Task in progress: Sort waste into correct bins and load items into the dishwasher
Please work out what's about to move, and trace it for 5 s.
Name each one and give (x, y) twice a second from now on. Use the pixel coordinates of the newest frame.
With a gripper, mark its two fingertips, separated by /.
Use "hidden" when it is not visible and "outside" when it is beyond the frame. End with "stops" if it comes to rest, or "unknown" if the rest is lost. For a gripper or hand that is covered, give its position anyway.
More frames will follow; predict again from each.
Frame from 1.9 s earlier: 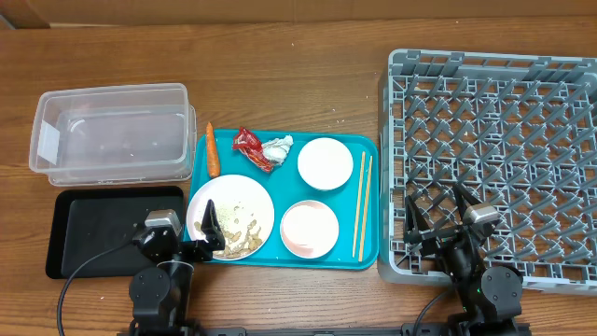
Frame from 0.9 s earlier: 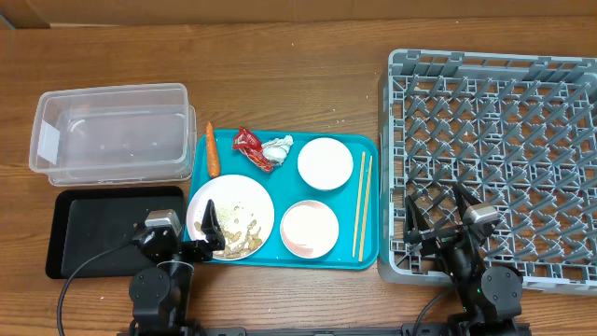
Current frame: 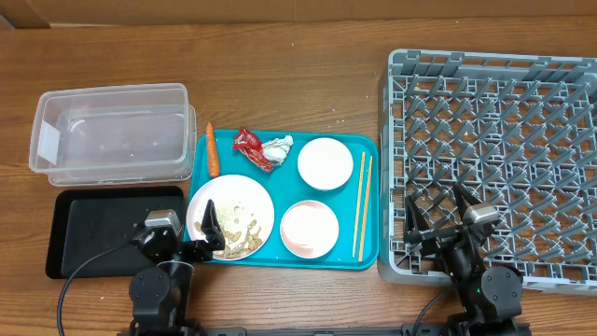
white cup: (309, 226) (309, 226) (309, 226) (309, 226) (309, 226) (309, 226) (309, 226) (310, 221) (317, 196) (331, 166) (343, 150)
robot's left gripper: (163, 207)/(210, 201) (163, 207)/(210, 201) (162, 207)/(210, 201) (169, 184)/(218, 191) (165, 174)/(218, 181) (215, 165)/(258, 165) (276, 206)/(308, 216) (284, 205)/(298, 210) (298, 194)/(298, 194) (308, 141)/(308, 141) (328, 139)/(328, 139)
robot's right gripper: (408, 196)/(454, 185) (408, 196)/(454, 185) (408, 196)/(454, 185) (400, 203)/(441, 190) (430, 196)/(479, 192) (404, 176)/(447, 174) (401, 176)/(443, 186) (397, 182)/(440, 194) (397, 182)/(440, 195) (370, 169)/(396, 165) (361, 175)/(372, 154)

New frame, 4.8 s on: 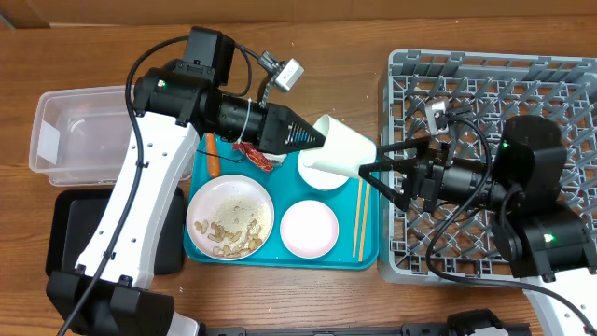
white cup: (340, 147) (349, 153) (361, 156) (409, 167) (476, 192) (440, 201) (418, 206) stops
robot's left gripper: (323, 140)/(324, 140) (336, 143)/(336, 143) (348, 139)/(353, 147) (295, 108)/(305, 104) (282, 121)/(299, 114) (280, 132)/(304, 129) (279, 133)/(303, 131) (277, 135)/(304, 134) (268, 145)/(313, 156) (289, 156)/(311, 160) (302, 168)/(302, 168)
robot's right gripper: (361, 170)/(375, 151) (361, 175)/(370, 153) (363, 176)/(369, 157) (405, 181)/(429, 182) (481, 203)/(508, 224) (439, 219)/(467, 234) (415, 210)/(444, 221) (407, 194)/(445, 206) (446, 169)/(487, 192) (450, 181)/(493, 208) (447, 181)/(493, 210)

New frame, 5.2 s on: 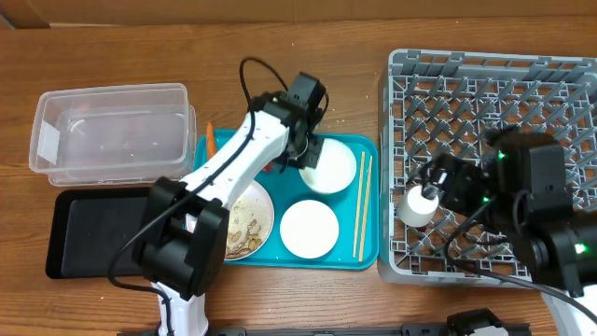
white bowl: (327, 166) (341, 133) (346, 143) (365, 136) (416, 136) (472, 124) (503, 111) (509, 113) (498, 116) stops
robot's left gripper: (302, 160)/(302, 161) (313, 126)/(313, 126) (313, 129)/(313, 129) (332, 128)/(332, 128) (313, 134)/(363, 150) (159, 86)/(225, 75) (130, 109)/(197, 92) stops
robot's right gripper: (422, 170)/(468, 188) (380, 150)/(411, 159) (377, 146)/(404, 154) (373, 152)/(390, 155) (420, 146)/(420, 146) (531, 144)/(531, 144) (523, 131)/(523, 131) (528, 130)/(528, 131) (515, 131)/(515, 131) (519, 125)/(519, 125) (518, 122)/(518, 122)

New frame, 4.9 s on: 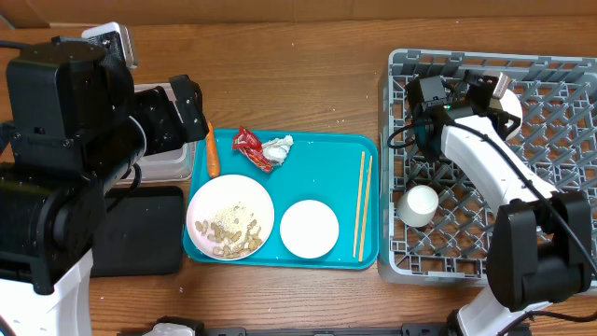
white bowl: (497, 114) (496, 111) (499, 107) (482, 111) (457, 130) (457, 134) stops
pink bowl: (309, 229) (309, 229) (309, 229) (309, 229) (309, 229) (309, 229) (309, 229) (314, 222) (407, 156) (527, 77) (528, 90)
robot's right gripper: (519, 124)/(519, 124) (517, 121)/(517, 121) (518, 112)/(520, 112) (495, 120)/(510, 119) (419, 132)/(454, 127) (337, 166)/(370, 162) (332, 229)/(351, 224) (342, 229)/(342, 229) (391, 118)/(392, 118) (568, 100)/(568, 100) (549, 116)/(549, 116)

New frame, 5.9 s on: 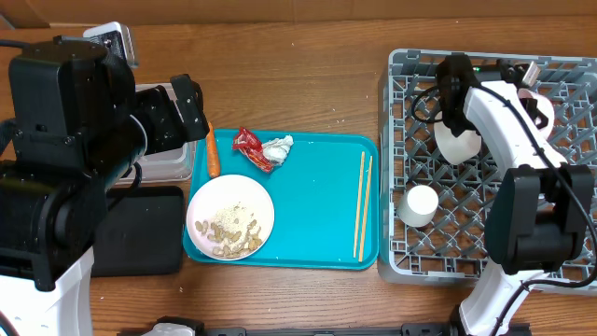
pink bowl: (530, 114) (524, 115) hidden hidden (487, 137) stops
wooden chopstick: (358, 204) (358, 204) (358, 204) (358, 204) (358, 204) (360, 205) (362, 205) (362, 205) (362, 205) (351, 203) (338, 203)
robot's right gripper: (548, 124)/(548, 124) (546, 126)/(547, 126) (509, 139)/(538, 139) (441, 128)/(488, 134) (344, 150)/(373, 154) (336, 189)/(359, 196) (346, 199)/(364, 203) (342, 192)/(363, 196) (342, 192)/(365, 197) (341, 196)/(363, 200) (341, 196)/(341, 196)

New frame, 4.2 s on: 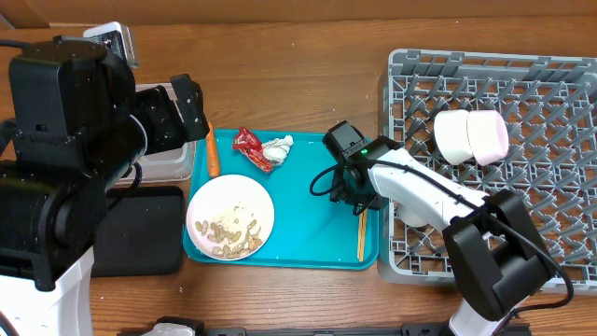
wooden chopstick: (362, 205) (344, 202) (354, 187) (403, 137) (408, 129) (407, 128) (406, 128) (406, 128) hidden (406, 129) (406, 129)
wooden chopstick: (367, 208) (367, 208) (367, 208) (367, 208) (367, 208) (367, 208) (366, 208) (359, 209) (354, 210) stops
robot's right gripper: (341, 194)/(365, 198) (345, 194)/(347, 195) (334, 178)/(334, 178) (412, 117)/(412, 117) (390, 117)/(408, 117) (345, 178)/(368, 180) (349, 189)/(370, 193) (360, 193)/(360, 193) (369, 112)/(369, 112) (344, 163)/(360, 162) (349, 194)/(356, 193)

